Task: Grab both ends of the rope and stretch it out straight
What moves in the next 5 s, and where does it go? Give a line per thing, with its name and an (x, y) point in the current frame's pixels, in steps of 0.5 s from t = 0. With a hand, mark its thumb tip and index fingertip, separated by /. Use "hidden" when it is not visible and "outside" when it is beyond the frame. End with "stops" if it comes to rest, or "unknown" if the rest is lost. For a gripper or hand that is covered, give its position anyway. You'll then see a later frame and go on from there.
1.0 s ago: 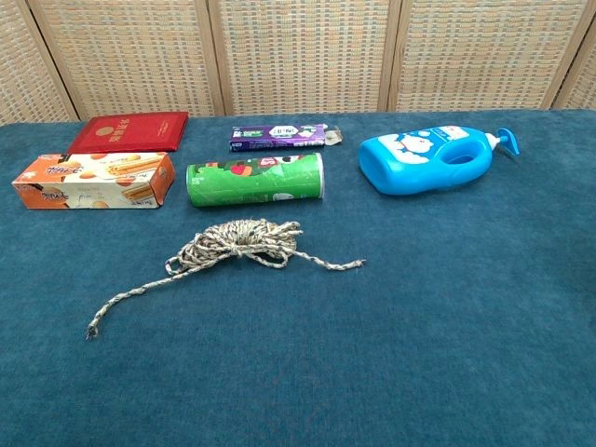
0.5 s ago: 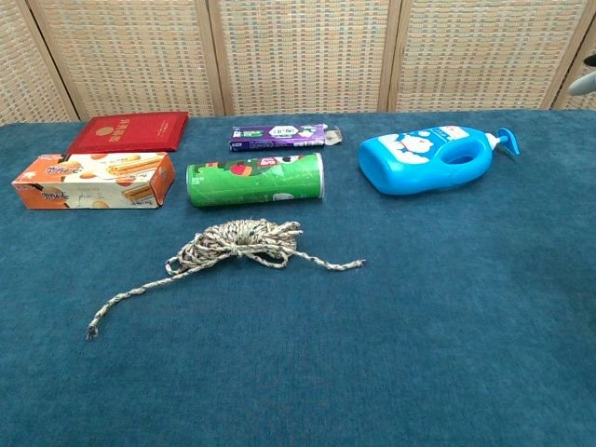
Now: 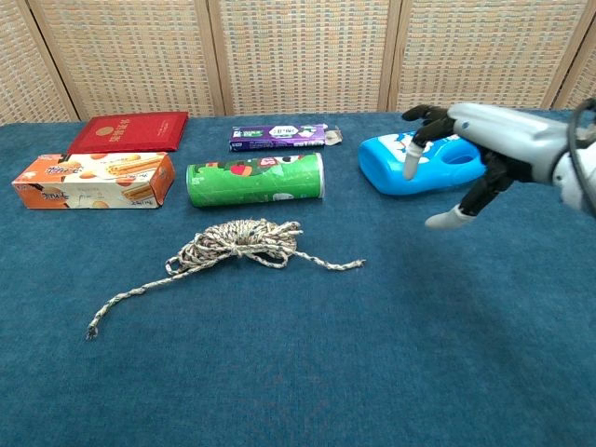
left robot hand: outside outside outside outside outside outside outside outside outside (17, 284)/(54, 257) (59, 313)/(89, 285)
right robot hand: (427, 223)/(409, 177) (355, 260)/(346, 236) (354, 268)/(347, 248) (354, 272)/(347, 256) (356, 276)/(352, 266) (357, 277)/(354, 269) (357, 277)/(355, 271) (356, 276)/(355, 270) (352, 274)/(352, 268) (349, 275)/(348, 269) (348, 277)/(348, 271)

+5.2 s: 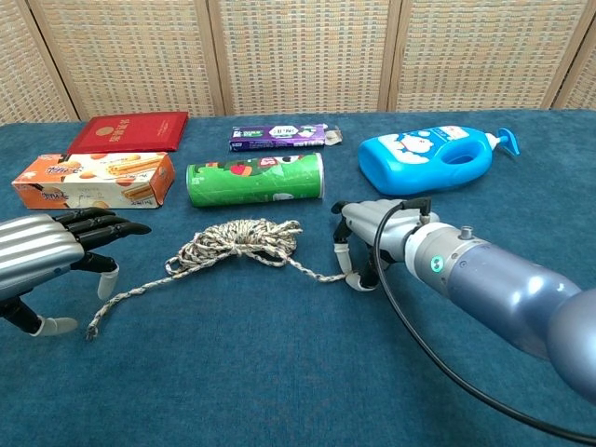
bundled braided rope: (236, 247) (236, 247) (236, 247) (236, 247) (237, 247) (236, 246) (235, 244) (236, 241) (235, 233) (239, 228) (239, 238)
left robot hand: (75, 324)/(102, 297) (93, 330)/(115, 307) (100, 330)/(113, 314) (104, 328)/(109, 318) (108, 325)/(108, 318) (105, 317)/(102, 310) (80, 291)/(75, 284) outside outside outside outside
right robot hand: (347, 277)/(347, 272) (349, 277)/(350, 271) (350, 276)/(351, 271) (351, 276)/(351, 270) (351, 276)/(352, 270) (351, 273)/(352, 267) (366, 253)/(366, 247) (418, 208)/(419, 202) (459, 197)/(459, 191) (481, 197)/(483, 191) (473, 201)/(455, 128)

